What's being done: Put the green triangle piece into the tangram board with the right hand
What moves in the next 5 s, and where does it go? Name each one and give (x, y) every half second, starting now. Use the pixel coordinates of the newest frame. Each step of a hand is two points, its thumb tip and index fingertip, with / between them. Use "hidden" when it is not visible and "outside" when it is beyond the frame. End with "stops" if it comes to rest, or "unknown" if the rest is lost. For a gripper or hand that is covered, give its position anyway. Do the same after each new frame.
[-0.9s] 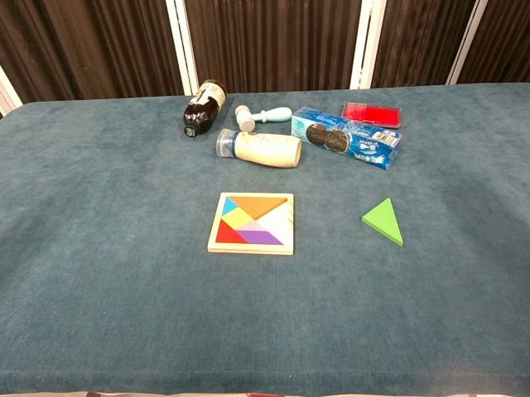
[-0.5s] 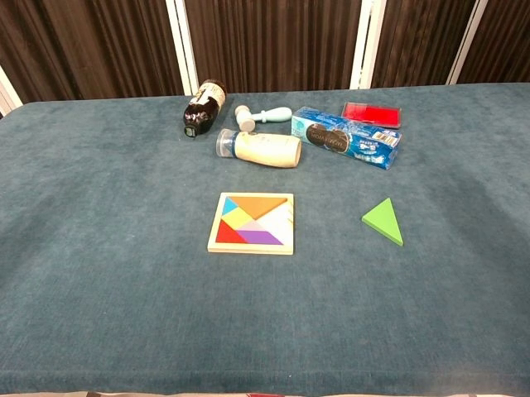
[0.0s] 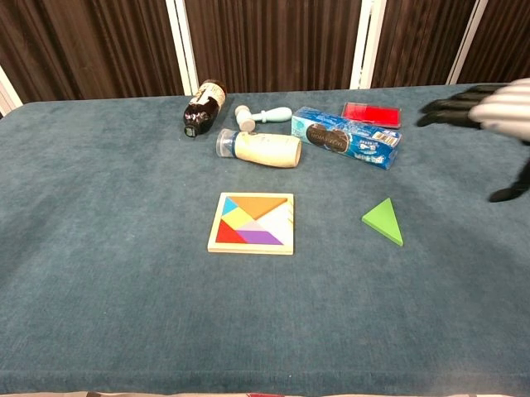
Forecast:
green triangle piece: (384, 220) (384, 220) (384, 220) (390, 223) (380, 211) (333, 180) (290, 195) (278, 205) (275, 211) (273, 216) (274, 219)
right robot hand: (491, 198)/(418, 124) (425, 228)/(369, 187) (402, 230)/(364, 203) (405, 227)/(383, 210) (395, 213)/(374, 196) (348, 182)/(326, 164) (305, 195)/(285, 179) (292, 204)/(273, 189) (290, 210)/(270, 194) (288, 216)/(269, 200) (289, 218)/(266, 199)

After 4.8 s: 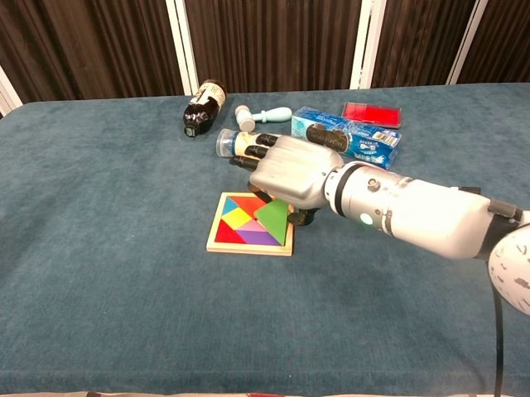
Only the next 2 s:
right robot hand: (289, 218)/(270, 201) (289, 218)/(259, 197) (292, 234)/(251, 209) (302, 250)/(260, 226) (309, 252)/(268, 229)

